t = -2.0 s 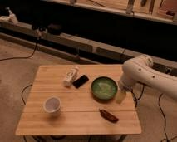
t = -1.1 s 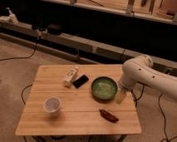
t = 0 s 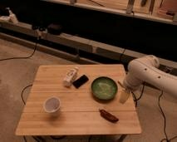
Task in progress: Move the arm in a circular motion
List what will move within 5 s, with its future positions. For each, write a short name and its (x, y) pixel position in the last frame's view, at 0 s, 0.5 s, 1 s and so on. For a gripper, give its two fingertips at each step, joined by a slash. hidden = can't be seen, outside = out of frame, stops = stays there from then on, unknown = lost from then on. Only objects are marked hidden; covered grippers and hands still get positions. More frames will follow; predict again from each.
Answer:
robot's right gripper: (122, 102)/(127, 85) (132, 96)/(139, 81) (131, 81)/(137, 68) (117, 74)/(122, 62) (99, 75)/(101, 61) (89, 83)/(91, 68) (91, 97)/(92, 81) (98, 111)/(97, 92) (118, 111)/(122, 94) (138, 103)/(147, 89) (140, 88)/(149, 75)

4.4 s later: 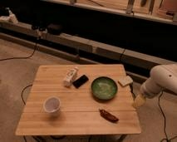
robot's right gripper: (135, 106)/(144, 91) (141, 91)/(151, 78) (129, 80)/(136, 67) (111, 77)/(115, 65) (94, 84)/(96, 70) (91, 95)/(90, 79) (98, 114)/(96, 96) (122, 117)/(122, 98) (141, 104)/(146, 89) (143, 89)/(149, 76) (126, 79)/(131, 67)

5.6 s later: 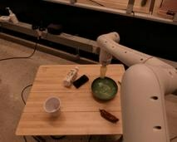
robot's right gripper: (102, 78)/(104, 65) (91, 86)/(93, 71) (92, 104)/(93, 86) (103, 114)/(103, 95) (121, 113)/(123, 96) (135, 97)/(142, 83) (124, 82)/(131, 70) (108, 78)/(113, 66) (95, 84)/(97, 70) (85, 98)/(85, 81) (94, 109)/(91, 91)

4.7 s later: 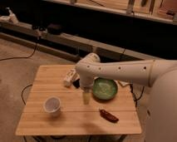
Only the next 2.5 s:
robot's right gripper: (86, 103)/(85, 86) (99, 113)/(95, 94) (112, 114)/(110, 93) (135, 106)/(139, 89) (138, 89)/(145, 76) (129, 79)/(135, 67)

